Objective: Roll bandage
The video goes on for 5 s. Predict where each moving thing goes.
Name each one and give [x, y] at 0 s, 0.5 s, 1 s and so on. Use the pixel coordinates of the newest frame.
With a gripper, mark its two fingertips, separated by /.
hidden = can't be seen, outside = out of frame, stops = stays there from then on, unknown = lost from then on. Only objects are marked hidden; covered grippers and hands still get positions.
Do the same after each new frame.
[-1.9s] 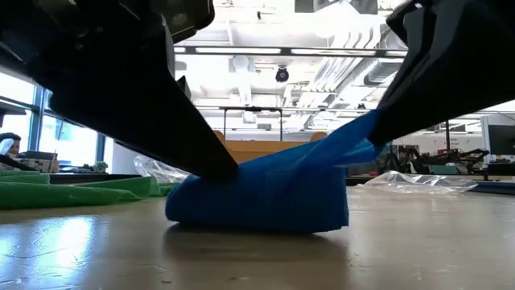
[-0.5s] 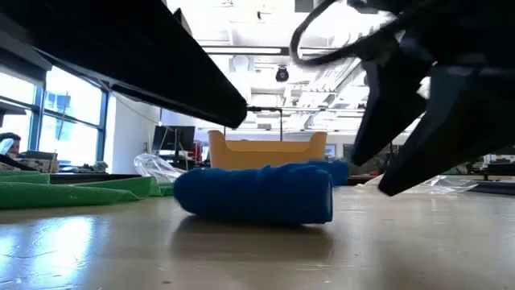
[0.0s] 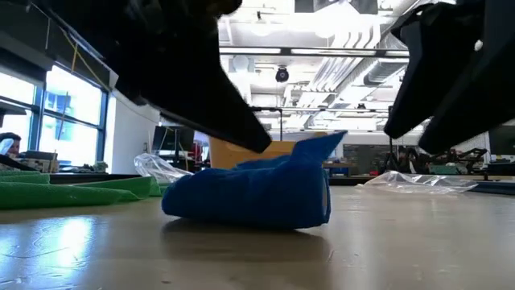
robot's left gripper: [269, 141]/[270, 140] [212, 192]/[212, 192] [195, 199]/[194, 199] [249, 118]/[249, 118] [252, 190]/[252, 190] [222, 200]/[222, 200] [224, 197]/[223, 198] [224, 195]/[224, 196] [138, 174]/[137, 175] [188, 159]/[188, 160] [170, 166]/[170, 167]
robot's right gripper: [426, 148]/[391, 135] outside/[306, 45] [218, 29]/[231, 64] [304, 116]/[313, 127] [302, 161]/[315, 171] [246, 89]/[263, 129] [279, 91]/[278, 131] [259, 128]/[266, 139] [257, 129]/[257, 129] [253, 124]/[253, 124] [281, 173]/[281, 173]

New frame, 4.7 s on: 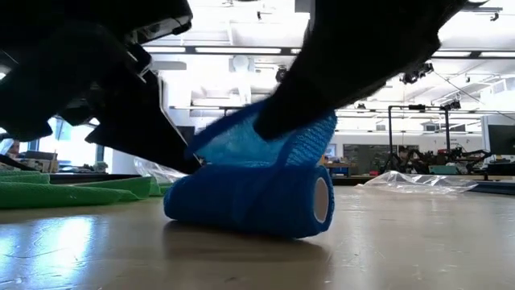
blue bandage roll: [253, 189] [255, 195] [270, 196] [310, 185] [284, 187] [267, 189] [262, 190] [264, 189] [275, 179] [269, 183] [263, 183]
robot's left gripper: [200, 165]/[200, 166] [178, 158]/[177, 158] [231, 192]/[231, 193] [231, 223]/[231, 224] [240, 214]/[240, 214] [233, 167]/[233, 167] [237, 164]/[237, 165] [237, 182]/[237, 182] [234, 186]/[234, 187] [227, 210]/[228, 211] [236, 171]/[236, 171]
robot's right gripper: [258, 133]/[258, 133] [277, 177]/[278, 177] [278, 179]/[285, 175] [318, 128]/[327, 133] [292, 108]/[303, 117] [281, 176]/[293, 172] [274, 154]/[282, 157] [282, 160]/[284, 161] [281, 127]/[281, 127] [283, 132]/[283, 132] [280, 131]/[280, 131]

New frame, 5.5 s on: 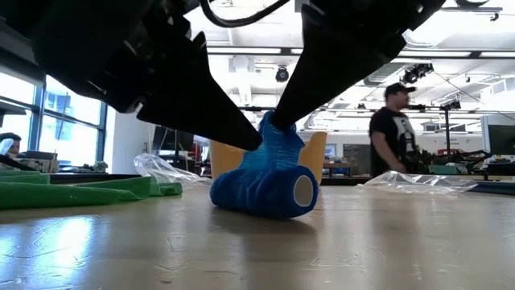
blue bandage roll: [266, 184] [268, 179] [273, 190] [276, 195] [275, 195] [272, 198] [286, 197] [299, 196] [307, 196] stops
clear plastic zipper bag: [417, 183] [417, 183] [417, 183] [417, 183] [417, 183] [417, 183] [417, 183] [417, 183] [414, 183] [354, 183] [282, 184]
robot's left gripper: [263, 141]/[263, 141] [253, 152]/[253, 152] [256, 175]/[257, 176] [255, 180]/[255, 181] [248, 185]/[248, 185] [244, 184]/[244, 185] [223, 137]/[223, 137] [218, 82]/[218, 82] [197, 110]/[197, 110] [178, 104]/[178, 104] [194, 164]/[194, 164]
robot's right gripper: [277, 126]/[277, 126] [265, 104]/[265, 104] [291, 126]/[292, 126] [341, 154]/[343, 148] [241, 10]/[263, 63] [250, 196]/[281, 200] [264, 233]/[290, 227] [322, 90]/[327, 105] [423, 132]/[434, 122] [363, 178]/[379, 186] [307, 73]/[317, 104]

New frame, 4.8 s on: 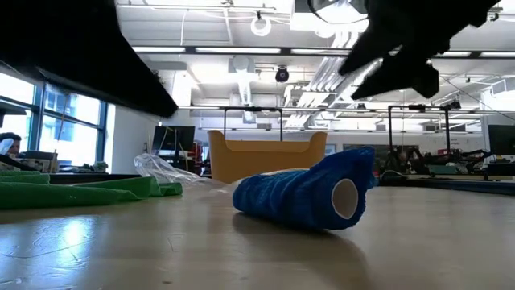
blue bandage roll: [307, 196] [308, 196] [320, 199] [325, 201] stops
clear plastic zipper bag: [282, 183] [282, 185] [329, 185] [345, 147] [341, 86] [338, 36] hidden hidden hidden hidden hidden
robot's left gripper: [183, 107]/[183, 107] [203, 203]/[204, 203] [250, 123]/[250, 122] [210, 128]/[210, 128] outside outside outside outside outside outside outside
robot's right gripper: [340, 80]/[352, 101] [311, 189]/[329, 195] [343, 114]/[356, 118] [328, 204]/[334, 197] [347, 138]/[346, 137] outside outside outside stops

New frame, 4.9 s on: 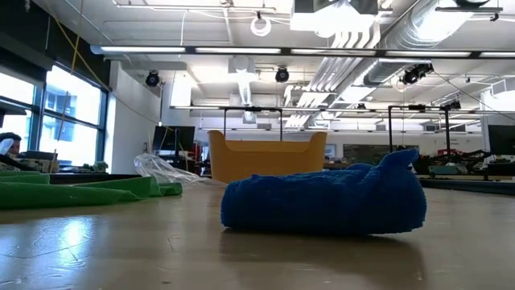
clear plastic zipper bag: hidden hidden [310, 16] [302, 30] [294, 44] [295, 43] [295, 41] [296, 39] [298, 34] [306, 26] [270, 20]

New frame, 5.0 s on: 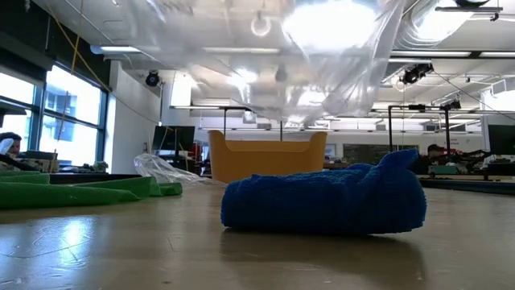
clear plastic zipper bag: [270, 20] [256, 25] [251, 37] [268, 68] [261, 77] [218, 78] [205, 72] [264, 65] [259, 38] [269, 77] [268, 96]
robot's right gripper: outside outside outside outside outside outside outside outside outside [307, 32]/[307, 32] [297, 55]/[297, 55]

